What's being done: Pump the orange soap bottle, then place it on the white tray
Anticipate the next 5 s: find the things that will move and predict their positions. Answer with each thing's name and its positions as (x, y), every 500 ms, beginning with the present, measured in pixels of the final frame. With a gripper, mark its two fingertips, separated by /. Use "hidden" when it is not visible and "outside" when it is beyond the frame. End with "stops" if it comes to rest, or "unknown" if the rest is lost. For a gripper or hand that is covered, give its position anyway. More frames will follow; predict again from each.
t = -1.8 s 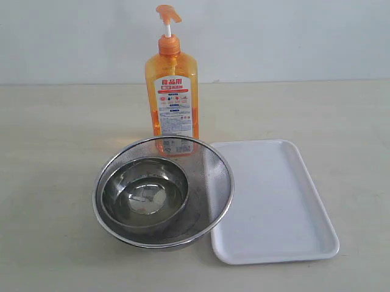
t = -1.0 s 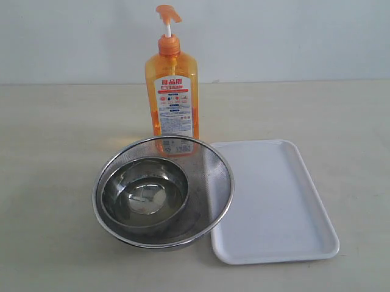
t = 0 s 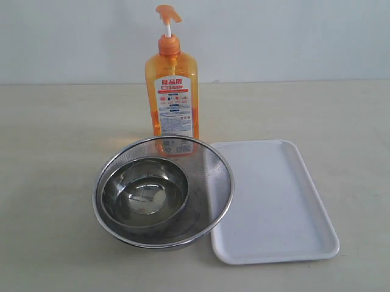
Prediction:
robot's left gripper: outside outside outside outside (29, 101)/(31, 102) (15, 107)/(18, 108) (71, 84)/(74, 85) (76, 62)/(80, 63) (83, 65)/(84, 66) (102, 65)/(103, 66) (112, 63)/(113, 65)

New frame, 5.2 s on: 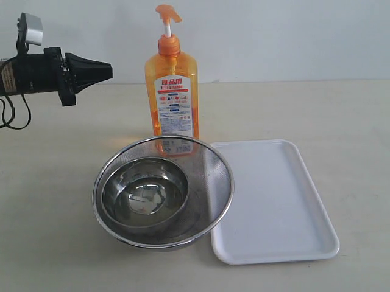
robot's left gripper: (115, 69)/(116, 71) (131, 65)/(142, 90) (142, 66)/(151, 98) (143, 54)/(155, 88) (151, 54)/(164, 89) (151, 54)/(164, 88) (152, 60)/(166, 93) (164, 60)/(177, 95) (163, 57)/(177, 91) (163, 60)/(178, 93) (171, 58)/(186, 92)

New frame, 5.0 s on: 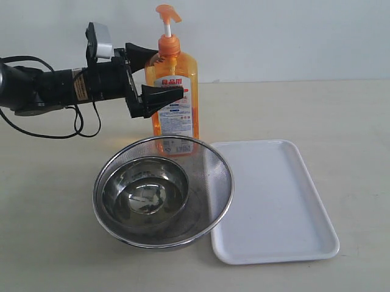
orange soap pump bottle: (172, 92) (172, 92) (172, 92) (172, 92) (172, 92) (177, 93) (178, 93) (167, 92) (143, 89) (115, 90) (82, 91)
robot's left gripper: (171, 58)/(186, 92) (175, 66)/(192, 99) (175, 65)/(192, 99) (176, 69)/(192, 103) (178, 67)/(195, 99) (178, 67)/(195, 96) (181, 69)/(194, 91) (167, 68)/(180, 88) (141, 67)/(155, 86) (114, 65)/(134, 84) (79, 63)/(106, 80)

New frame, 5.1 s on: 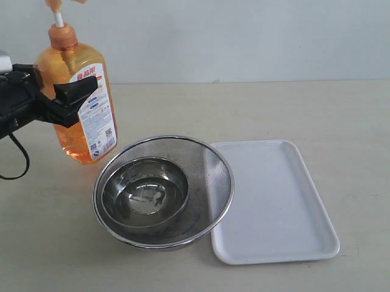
orange soap pump bottle: (78, 91) (32, 137) (24, 139) (35, 139) (45, 141) (52, 143) (50, 147) (49, 147) (49, 147) (50, 147) (52, 143)
robot's left gripper: (67, 65)/(97, 79) (4, 112)/(43, 117) outside/(37, 116) (1, 108)/(40, 112) (30, 116)/(67, 121) (36, 116)/(72, 124) (35, 115)/(76, 123) (34, 124)/(76, 132) (31, 133)/(73, 138) (44, 139)/(83, 147) (42, 127)/(83, 134)

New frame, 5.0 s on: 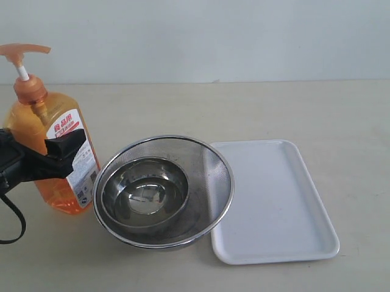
orange soap pump bottle: (52, 142) (49, 145) (45, 147) (41, 149) (45, 154) (49, 158) stops
robot's left gripper: (42, 126)/(83, 134) (45, 125)/(80, 132) (45, 120)/(81, 134) (35, 126)/(71, 146) (41, 134)/(74, 162) (47, 136)/(78, 167) stops
robot's right gripper: outside outside outside outside outside outside outside outside (368, 44)/(369, 44) (190, 53)/(191, 54) (107, 96)/(108, 96)

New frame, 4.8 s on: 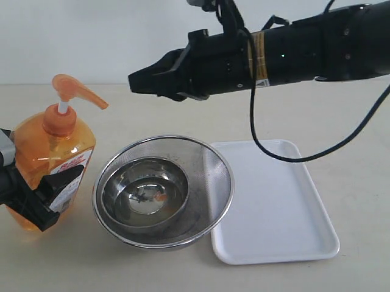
orange soap pump bottle: (49, 156) (49, 156) (43, 154) (44, 148) (58, 145) (63, 146) (65, 147) (63, 147) (63, 147) (65, 147) (67, 147)
robot's left gripper: (47, 136)/(79, 167) (47, 136)/(79, 167) (41, 133)/(74, 163) (37, 127)/(73, 156) (54, 125)/(86, 154) (59, 125)/(90, 155) (62, 126)/(92, 157) (61, 126)/(92, 156) (59, 126)/(90, 156) (58, 126)/(89, 156) (65, 125)/(95, 156)
robot's right gripper: (131, 82)/(132, 81) (100, 105)/(101, 104) (119, 102)/(120, 102) (128, 75)/(130, 74) (87, 43)/(88, 43) (90, 52)/(91, 52) (81, 79)/(82, 78) (79, 86)/(81, 85) (78, 92)/(79, 91) (66, 103)/(68, 103) (75, 132)/(76, 131)

